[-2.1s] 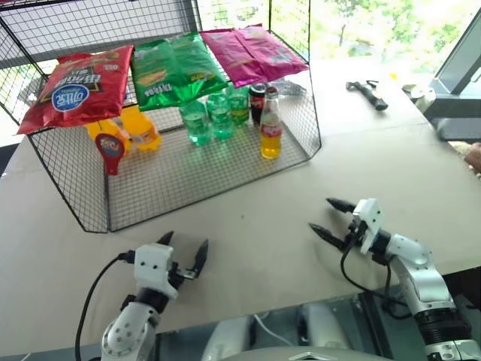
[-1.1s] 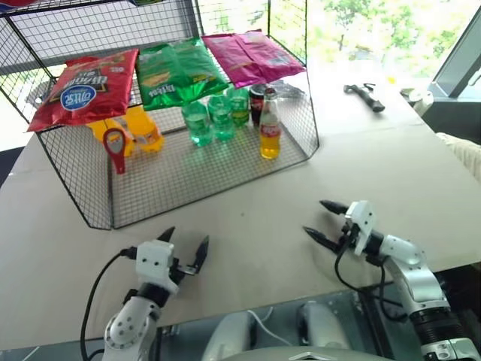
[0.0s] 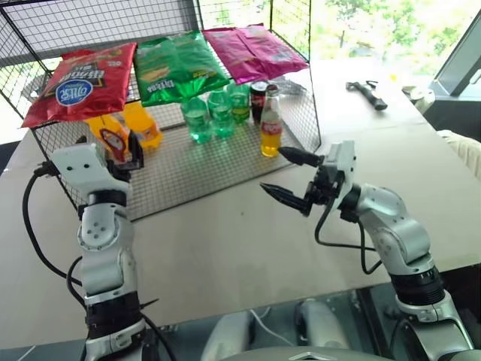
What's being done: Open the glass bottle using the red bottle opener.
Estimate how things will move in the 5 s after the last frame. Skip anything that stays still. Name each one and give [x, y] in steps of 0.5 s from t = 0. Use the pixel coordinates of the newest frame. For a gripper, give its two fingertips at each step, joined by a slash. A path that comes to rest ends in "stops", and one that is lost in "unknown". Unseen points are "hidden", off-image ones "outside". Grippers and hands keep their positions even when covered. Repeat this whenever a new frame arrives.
red bottle opener: [114, 144] [114, 145] [112, 145] [104, 144] [77, 141] [73, 141] [71, 139] [84, 137] [113, 143] [183, 165] [263, 178]
left gripper: [84, 136]/[132, 130] [93, 138]/[136, 133] [103, 138]/[128, 134] [102, 136]/[109, 134] [70, 135]/[76, 134] [61, 131]/[67, 130] [57, 128]/[63, 126] [72, 126]/[79, 124] [104, 134]/[111, 133] [183, 159]/[189, 160] [271, 168]/[276, 170]
right gripper: [277, 149]/[260, 183] [279, 147]/[261, 181] [279, 147]/[260, 182] [279, 149]/[261, 185] [279, 150]/[261, 187] [279, 151]/[261, 187] [280, 153]/[262, 188] [281, 155]/[262, 189] [283, 158]/[264, 191] [280, 170]/[261, 200] [269, 200]/[253, 224]

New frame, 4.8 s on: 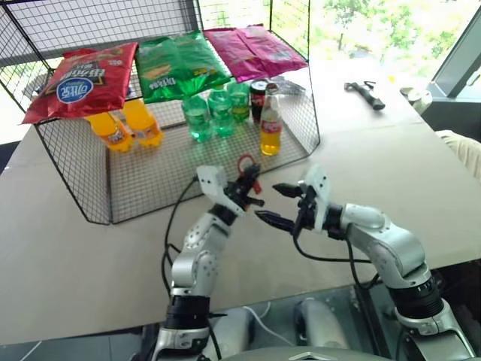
red bottle opener: [250, 173] [277, 186] [279, 196] [287, 180] [295, 164] [318, 140] [325, 133] [325, 135] [325, 131] [326, 132] [332, 128]
left gripper: [255, 164]/[260, 165] [288, 176]/[293, 177] [289, 188]/[295, 191] [286, 183]/[295, 190] [283, 178]/[295, 188] [247, 142]/[272, 157] [251, 128]/[281, 140] [259, 119]/[289, 129] [263, 114]/[293, 123] [266, 114]/[293, 122] [265, 118]/[292, 127]
right gripper: [272, 186]/[254, 211] [270, 215]/[256, 237] [285, 215]/[272, 236] [289, 200]/[282, 214] [293, 186]/[291, 192] [312, 161]/[309, 163] [318, 154]/[314, 156] [319, 155]/[315, 157] [320, 149]/[315, 153] [322, 149]/[317, 152] [328, 145]/[323, 148]

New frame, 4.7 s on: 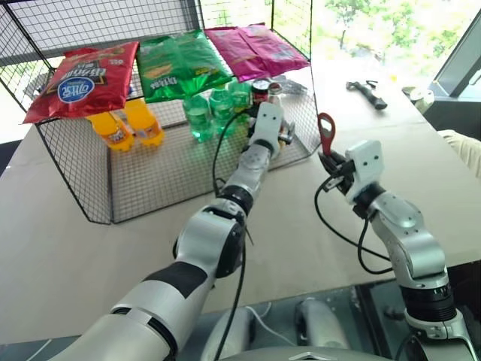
red bottle opener: [326, 134] [336, 124] [345, 115] [355, 103] [353, 102] [352, 102] [349, 103] [345, 105] [341, 108] [312, 133] [289, 156]
glass bottle with yellow drink: [274, 123] [272, 129] [269, 136] [264, 150] [264, 162] [265, 175] [269, 179] stops
metal bottle cap: [274, 86] [273, 94] [272, 102] [265, 116] [263, 129] [260, 143] [269, 149] [272, 150] stops
left gripper: [267, 114]/[294, 122] [263, 121]/[290, 130] [260, 128]/[286, 138] [253, 137]/[281, 150] [253, 143]/[282, 160] [253, 149]/[282, 170] [261, 150]/[285, 173] [265, 151]/[287, 169] [268, 152]/[289, 166] [270, 150]/[290, 162] [271, 150]/[290, 162]
right gripper: [322, 150]/[318, 153] [332, 142]/[327, 145] [342, 133]/[336, 136] [350, 123]/[344, 124] [349, 122]/[343, 123] [348, 121]/[342, 122] [346, 121]/[340, 123] [343, 123]/[337, 124] [340, 124]/[334, 126] [317, 141]/[312, 146] [296, 154]/[293, 161]

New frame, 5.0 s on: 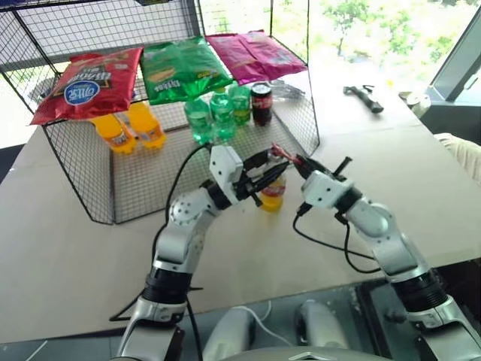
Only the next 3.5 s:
red bottle opener: [289, 156] [285, 148] [281, 140] [288, 126] [308, 118] [293, 134] [251, 156] [244, 154]
metal bottle cap: [276, 150] hidden hidden hidden hidden hidden [232, 204] [233, 203]
left gripper: [271, 150]/[290, 162] [271, 150]/[291, 161] [271, 150]/[291, 160] [271, 154]/[291, 168] [267, 160]/[290, 181] [239, 172]/[263, 193] [196, 196]/[224, 215] [185, 218]/[213, 236]
right gripper: [296, 154]/[293, 161] [296, 139]/[294, 147] [295, 125]/[295, 134] [302, 114]/[300, 123] [318, 118]/[313, 125] [335, 144]/[320, 159] [352, 184]/[328, 206] [358, 193]/[334, 212]

